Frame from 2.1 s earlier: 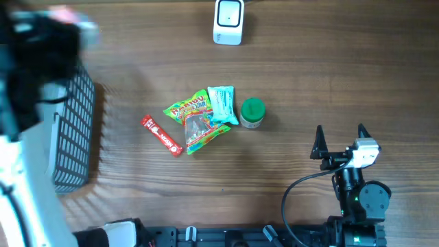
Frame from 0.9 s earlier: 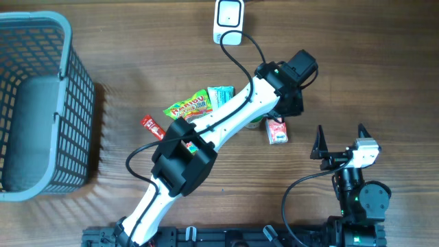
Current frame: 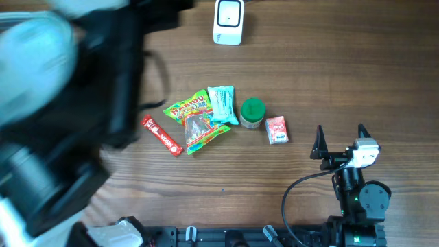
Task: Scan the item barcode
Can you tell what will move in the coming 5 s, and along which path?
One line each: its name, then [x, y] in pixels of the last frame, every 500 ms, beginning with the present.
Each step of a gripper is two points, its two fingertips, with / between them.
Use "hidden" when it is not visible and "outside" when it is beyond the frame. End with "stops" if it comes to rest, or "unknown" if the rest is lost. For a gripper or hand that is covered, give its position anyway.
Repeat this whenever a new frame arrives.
robot's left gripper: outside outside outside/[5, 42] outside outside [14, 168]/[63, 150] [62, 126]/[108, 119] [87, 124]/[127, 119] [99, 131]/[138, 131] [114, 146]/[149, 144] [104, 153]/[140, 145]
robot's right gripper: [319, 126]/[358, 124] [319, 126]/[358, 124] [319, 126]/[358, 124] [319, 126]/[358, 124] [319, 126]/[358, 124] [309, 128]/[347, 118] [304, 110]/[339, 95] [287, 90]/[312, 96] [251, 103]/[284, 115] [252, 89]/[283, 101] [239, 100]/[270, 108]

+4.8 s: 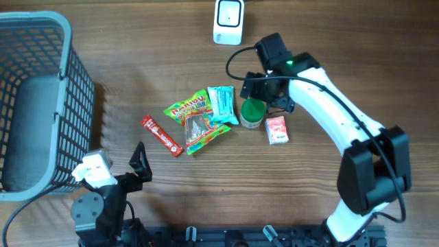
jar with green lid: [252, 113] [252, 113] [252, 113] [252, 114] [251, 114] [252, 120] [250, 124] [247, 128] [242, 126] [236, 115] [230, 106]
robot's right gripper: [247, 94]/[277, 104] [236, 102]/[266, 109] [234, 114]/[260, 118] [240, 116]/[262, 119] [240, 116]/[263, 119] [242, 121]/[264, 124] [237, 122]/[260, 126] [232, 128]/[256, 134] [223, 127]/[246, 137] [214, 109]/[234, 123] [216, 91]/[237, 97]

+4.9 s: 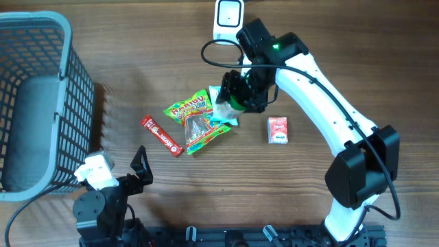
jar with green lid: [230, 106] hidden hidden hidden hidden [410, 69] [416, 87] [428, 112] [436, 121] stops
robot's right gripper: [218, 101]/[240, 109] [223, 46]/[246, 49] [213, 9]/[236, 7] [213, 4]/outside [231, 14]/[253, 8] [360, 42]/[387, 47] [430, 84]/outside [434, 98]/outside outside [300, 52]/[331, 73] [258, 101]/[289, 107]

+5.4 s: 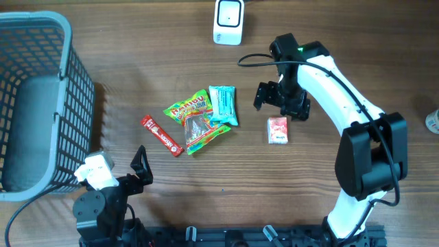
small red and white tissue pack: [278, 130] [278, 130] [277, 128] [278, 126] [279, 126] [278, 133] hidden hidden [275, 121] hidden [290, 123]
robot's right gripper: [259, 110]/[291, 119] [263, 115]/[282, 141] [270, 112]/[285, 138] [266, 115]/[294, 120] [284, 106]/[290, 106] [266, 122]/[267, 122] [276, 136]/[276, 136] [264, 134]/[266, 134] [248, 115]/[248, 115] [282, 136]/[282, 136] [256, 123]/[286, 136]

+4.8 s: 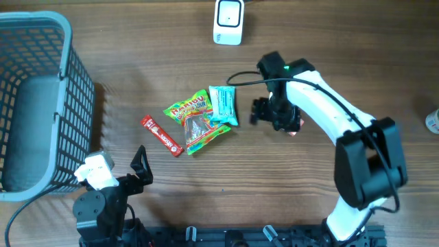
small red and white tissue pack: [290, 123] [289, 123] [287, 123] [287, 123] [287, 123] [288, 123] [289, 125] [280, 132] [264, 107] hidden hidden
robot's left gripper: [106, 156]/[141, 148] [106, 156]/[141, 148] [106, 156]/[141, 148] [106, 156]/[141, 148] [106, 156]/[141, 148] [106, 156]/[141, 148] [111, 165]/[144, 156] [113, 171]/[146, 162] stops
robot's right gripper: [256, 125]/[285, 130] [260, 113]/[286, 133] [260, 112]/[288, 129] [273, 115]/[300, 132] [280, 105]/[306, 122] [282, 113]/[303, 126] [289, 118]/[302, 124] [271, 126]/[283, 132] [263, 110]/[276, 114] [243, 9]/[257, 10] outside

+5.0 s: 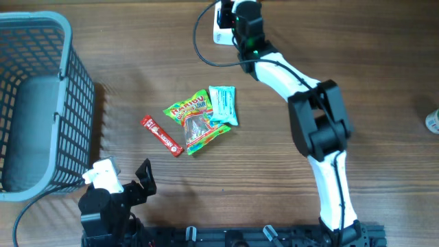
small red and white tissue pack: hidden hidden [384, 69] [387, 85] [389, 98] stops
teal wipes packet: [222, 105] [222, 105] [222, 105] [222, 105] [222, 105] [222, 105] [223, 104] [226, 104] [209, 115] [207, 110] [193, 104]
robot's right gripper: outside [240, 9]/[253, 9] [384, 58]/[396, 61] [407, 77]/[438, 93] [279, 65]/[309, 73] [212, 100]/[237, 93] [213, 110]/[235, 104] [228, 107]/[234, 107] [203, 118]/[210, 117] [204, 114]/[209, 113] [190, 106]/[192, 109]

